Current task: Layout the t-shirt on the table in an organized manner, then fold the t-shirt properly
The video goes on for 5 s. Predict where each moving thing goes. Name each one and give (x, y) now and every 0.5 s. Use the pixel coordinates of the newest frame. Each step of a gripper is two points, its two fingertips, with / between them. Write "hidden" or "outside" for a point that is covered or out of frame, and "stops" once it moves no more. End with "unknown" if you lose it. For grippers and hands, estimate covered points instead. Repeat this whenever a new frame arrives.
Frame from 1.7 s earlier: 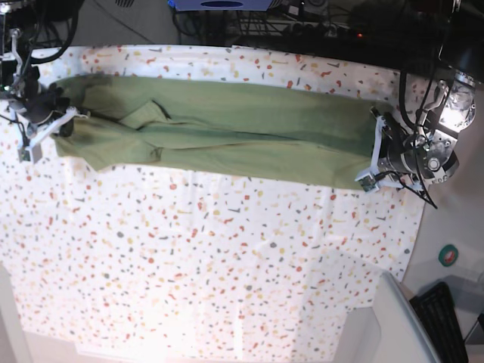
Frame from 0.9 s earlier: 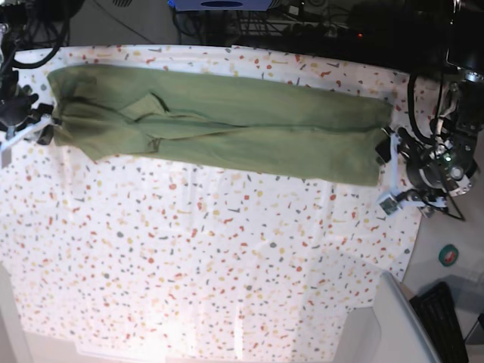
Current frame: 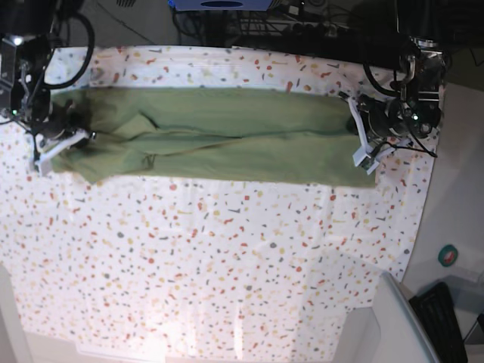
green t-shirt: (212, 135) (205, 153) stops
robot's left gripper: (351, 128)/(351, 128) (348, 159)/(348, 159) (361, 147)/(361, 147) (374, 151)/(374, 151) (374, 149)/(374, 149) (378, 149)/(377, 149) stops
robot's right gripper: (81, 141)/(81, 141) (70, 164)/(70, 164) (67, 212)/(51, 207) (79, 201)/(57, 195) (70, 190)/(70, 190) (68, 190)/(68, 190) (86, 200)/(61, 192) (84, 194)/(65, 188) (76, 181)/(76, 181) (77, 177)/(76, 177) (78, 154)/(77, 154)

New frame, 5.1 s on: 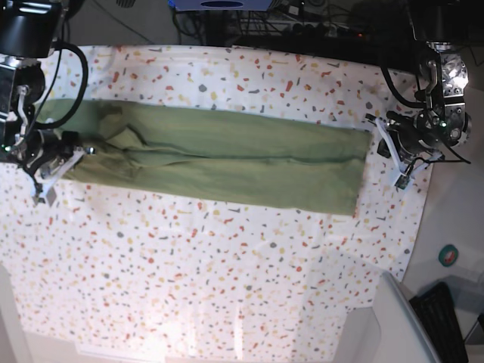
green t-shirt: (204, 157) (204, 157) (204, 157) (207, 157) (207, 157) (207, 157) (207, 157) (231, 161) (252, 163) (229, 157) (230, 157)
robot's left gripper: (381, 151)/(381, 151) (351, 166)/(351, 166) (369, 165)/(369, 165) (399, 162)/(399, 162) (415, 168)/(389, 159) (381, 171)/(353, 161) (361, 170)/(334, 162) (344, 161)/(342, 161) (355, 171)/(352, 169) (296, 167)/(294, 165) (287, 163)/(285, 162)
robot's right gripper: (79, 162)/(70, 160) (77, 164)/(76, 164) (73, 146)/(73, 146) (108, 171)/(107, 171) (116, 172)/(116, 172) (120, 187)/(98, 184) (119, 189)/(98, 185) (119, 186)/(98, 182) (115, 177)/(94, 173) stops

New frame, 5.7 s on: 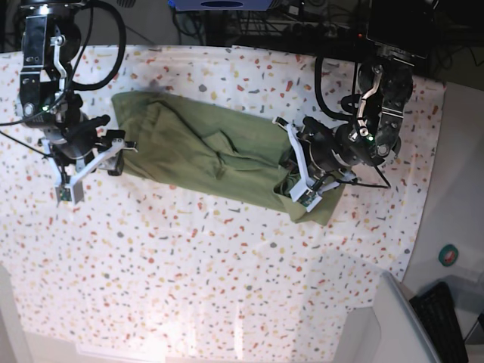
green t-shirt: (231, 157) (233, 157) (233, 157) (232, 157) (231, 157) (231, 157) (231, 157) (231, 157) (225, 156) (210, 156) (181, 166)
robot's left gripper: (286, 164)/(283, 162) (279, 168)/(252, 143) (262, 171)/(252, 161) (329, 174)/(329, 174) (262, 184)/(262, 184) (262, 193)/(262, 193) (409, 159)/(409, 159) (365, 184)/(365, 184) (326, 182)/(326, 182) (314, 173)/(314, 173) (260, 161)/(260, 161)
robot's right gripper: (116, 177)/(94, 174) (116, 178)/(94, 174) (116, 177)/(94, 173) (105, 182)/(105, 182) (106, 180)/(106, 179) (107, 181)/(107, 181) (97, 177)/(80, 158) (124, 150)/(106, 135) (138, 149)/(129, 141) (120, 151)/(119, 150) (110, 177)/(108, 176)

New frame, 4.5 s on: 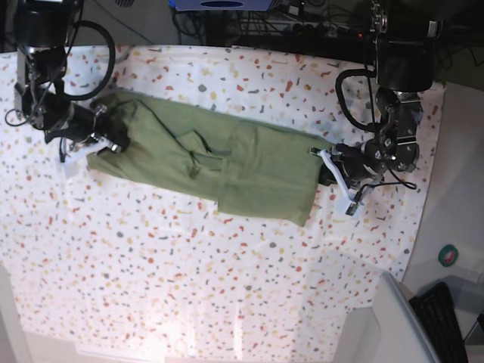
green t-shirt: (210, 156) (181, 166) (185, 168) (195, 169) (204, 168) (204, 166) (204, 165) (204, 166) (202, 164) stops
robot's left gripper: (314, 173)/(314, 173) (260, 161)/(260, 161) (234, 151)/(234, 151) (234, 151)/(234, 151) (234, 151)/(234, 151) (237, 148)/(237, 147) (325, 130)/(325, 130) (387, 124)/(386, 124) (381, 124)/(381, 124) (378, 129)/(378, 129) (361, 155)/(361, 155)
robot's right gripper: (120, 151)/(119, 150) (110, 177)/(108, 176) (156, 190)/(154, 189) (198, 196)/(196, 195) (221, 186)/(219, 185) (212, 188)/(210, 187) (221, 192)/(203, 184) (261, 194)/(241, 189) (234, 191)/(234, 191) (238, 187)/(237, 187) (206, 208)/(206, 208)

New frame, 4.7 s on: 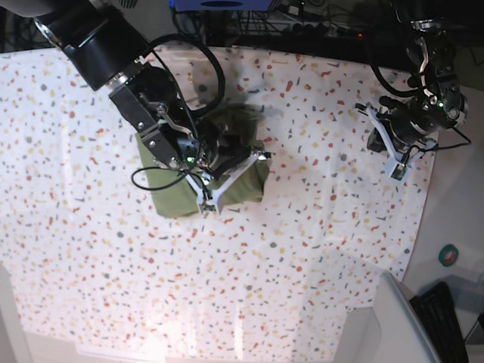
green t-shirt: (202, 162) (202, 161) (202, 160) (202, 159) (202, 159) (206, 159) (215, 158) (228, 146) (225, 134) (208, 130) (208, 132)
robot's left gripper: (369, 144)/(369, 144) (360, 152)/(360, 152) (351, 153)/(351, 152) (331, 159)/(291, 143) (284, 150)/(246, 135) (264, 144)/(225, 137) (251, 145)/(248, 145) (299, 152)/(298, 149) (236, 185)/(235, 182) (227, 176)/(227, 173) (221, 196)/(221, 170)
robot's right gripper: (232, 168)/(231, 168) (179, 192)/(179, 192) (196, 173)/(196, 173) (154, 215)/(154, 215) (147, 203)/(146, 203) (136, 204)/(136, 204) (112, 187)/(112, 187) (79, 183)/(79, 183) (80, 179)/(80, 179) (80, 171)/(80, 171) (80, 168)/(80, 168)

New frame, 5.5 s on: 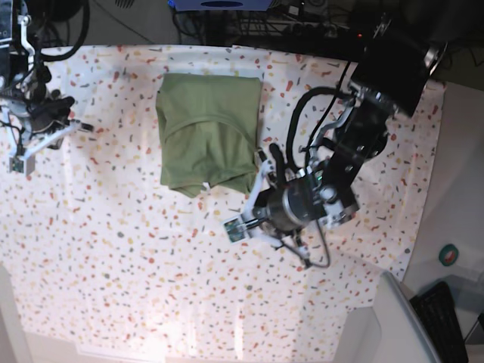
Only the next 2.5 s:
robot's left gripper: (257, 221)/(257, 219) (350, 91)/(350, 90) outside outside outside outside
robot's right gripper: (55, 151)/(55, 151) (63, 29)/(63, 29) outside outside outside outside

